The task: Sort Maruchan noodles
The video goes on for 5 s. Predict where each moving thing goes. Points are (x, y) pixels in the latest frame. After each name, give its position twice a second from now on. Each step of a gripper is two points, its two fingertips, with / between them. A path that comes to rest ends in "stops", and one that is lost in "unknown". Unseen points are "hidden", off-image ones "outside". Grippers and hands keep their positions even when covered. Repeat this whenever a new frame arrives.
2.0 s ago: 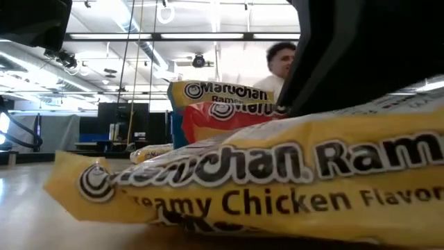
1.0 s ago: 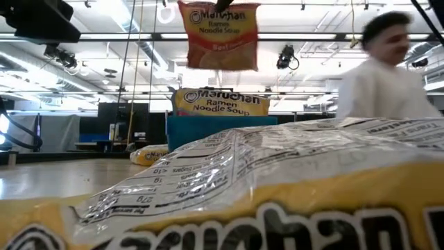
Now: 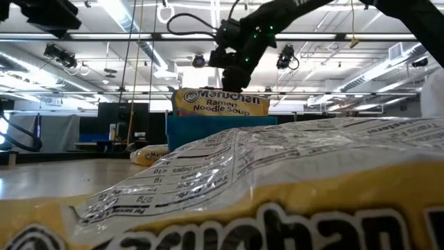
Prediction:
robot's left gripper: (79, 25)/(47, 3) (119, 29)/(105, 19) (139, 52)/(134, 46) (148, 59)/(146, 52) (158, 34)/(152, 22) (158, 33)/(149, 19) (159, 28)/(150, 15) (158, 32)/(149, 20) (158, 37)/(150, 27) (157, 41)/(149, 31) (157, 41)/(149, 32)
robot's right gripper: (217, 106)/(217, 106) (221, 116)/(221, 116) (229, 126)/(229, 126) (246, 86)/(245, 88) (416, 94)/(404, 97) outside (353, 125)/(340, 124) (349, 124)/(339, 134) (362, 152)/(349, 162) (357, 161)/(348, 165) (337, 129)/(336, 129)

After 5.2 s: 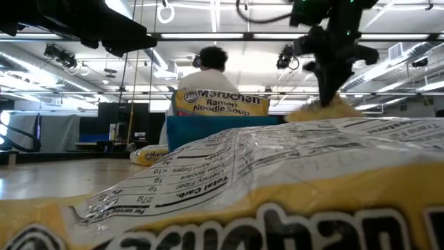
yellow ramen packet: (326, 125) (335, 125) (345, 125) hidden hidden hidden hidden hidden hidden hidden hidden
robot's left gripper: (157, 42)/(148, 33) (157, 44)/(148, 35) (151, 52)/(141, 44) (144, 65)/(132, 58) (140, 73)/(130, 65) (131, 86)/(121, 72) (135, 83)/(124, 70) (113, 87)/(92, 73) (118, 86)/(100, 75) (137, 88)/(131, 83) (141, 115)/(140, 114)
robot's right gripper: (323, 106)/(323, 106) (353, 75)/(353, 75) (349, 106)/(349, 105) (341, 119)/(340, 118) (346, 128)/(346, 125) (340, 111)/(349, 108) (355, 138)/(366, 136) (352, 149)/(355, 148) (340, 150)/(341, 150) (355, 151)/(362, 149) (328, 109)/(334, 107)

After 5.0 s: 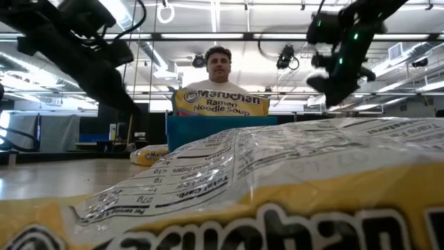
yellow ramen packet: (155, 155) (155, 155) (157, 156) (161, 135) (183, 102) (205, 69) (219, 58) (227, 62) (235, 67) (309, 76) (342, 106)
robot's left gripper: (141, 115)/(140, 114) (159, 132)/(160, 144) (157, 156)/(160, 165) (167, 118)/(167, 118) (180, 55)/(180, 55) (194, 45)/(194, 45) (214, 48)/(214, 48) (222, 38)/(222, 38) (218, 23)/(218, 18) outside outside
robot's right gripper: (328, 109)/(334, 107) (318, 82)/(324, 82) (298, 59)/(301, 58) (275, 6)/(275, 8) (238, 13)/(239, 14) (234, 8)/(230, 2) (231, 41)/(229, 30) (221, 58)/(222, 48) (225, 64)/(226, 62) (292, 68)/(291, 66) (350, 109)/(349, 106)

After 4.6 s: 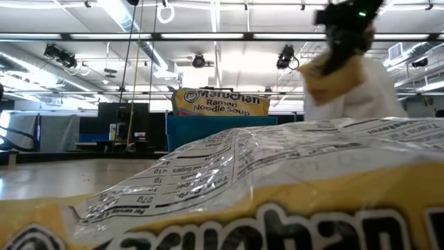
yellow ramen packet: (332, 78) (345, 114) hidden hidden hidden hidden hidden hidden hidden hidden hidden
robot's right gripper: (320, 74)/(319, 72) (346, 117)/(345, 113) (319, 125)/(320, 125) (322, 136)/(326, 136) (329, 131)/(336, 128) (337, 122)/(344, 117) (336, 129)/(346, 129) (351, 130)/(358, 122) (358, 146)/(369, 143) (336, 148)/(347, 143) (334, 131)/(344, 126)

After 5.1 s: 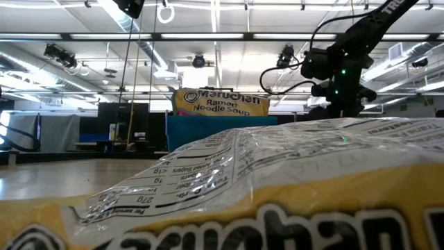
yellow creamy chicken ramen packet: (277, 201) (277, 201) (277, 201) (277, 201) (277, 201) (312, 192) (368, 173) (378, 162) (388, 152) (386, 98) (366, 95)
robot's left gripper: outside outside outside (146, 0)/outside (296, 28)/outside outside outside (224, 70)/(239, 52) (227, 64)/(243, 45) (222, 55)/(238, 32) (230, 51)/(247, 33)
robot's right gripper: (334, 130)/(343, 125) (337, 140)/(347, 135) (310, 92)/(319, 90) (321, 23)/(310, 34) outside (363, 160)/(317, 146) outside/(396, 40) (404, 203)/(359, 156) (398, 174)/(395, 170) (385, 26)/(384, 26) (360, 70)/(360, 70)

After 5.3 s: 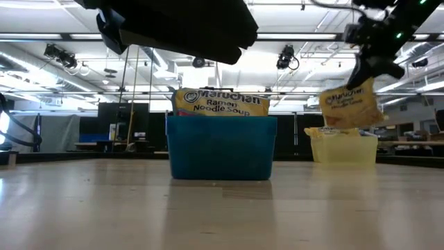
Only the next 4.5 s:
yellow creamy chicken ramen packet: (350, 106) (350, 117) (350, 128) (342, 128) (332, 129) (334, 127) (320, 136) (323, 141) (326, 143) (327, 143)
yellow plastic bin: (344, 149) (345, 150) (346, 150) (342, 150) (335, 151) (337, 150) (327, 150) stops
robot's left gripper: (232, 55)/(248, 40) (231, 48)/(246, 31) outside outside outside (212, 23)/(209, 11) (211, 22)/(208, 12) (210, 28)/(207, 20) (197, 57)/(193, 51) (157, 28)/(150, 18)
robot's right gripper: (348, 87)/(348, 87) (335, 103)/(335, 103) (344, 106)/(344, 106) (332, 108)/(332, 108) (324, 110)/(324, 110) (328, 111)/(328, 110) (318, 117)/(318, 117) (325, 127)/(325, 127) (331, 130)/(334, 126) (320, 112)/(325, 113)

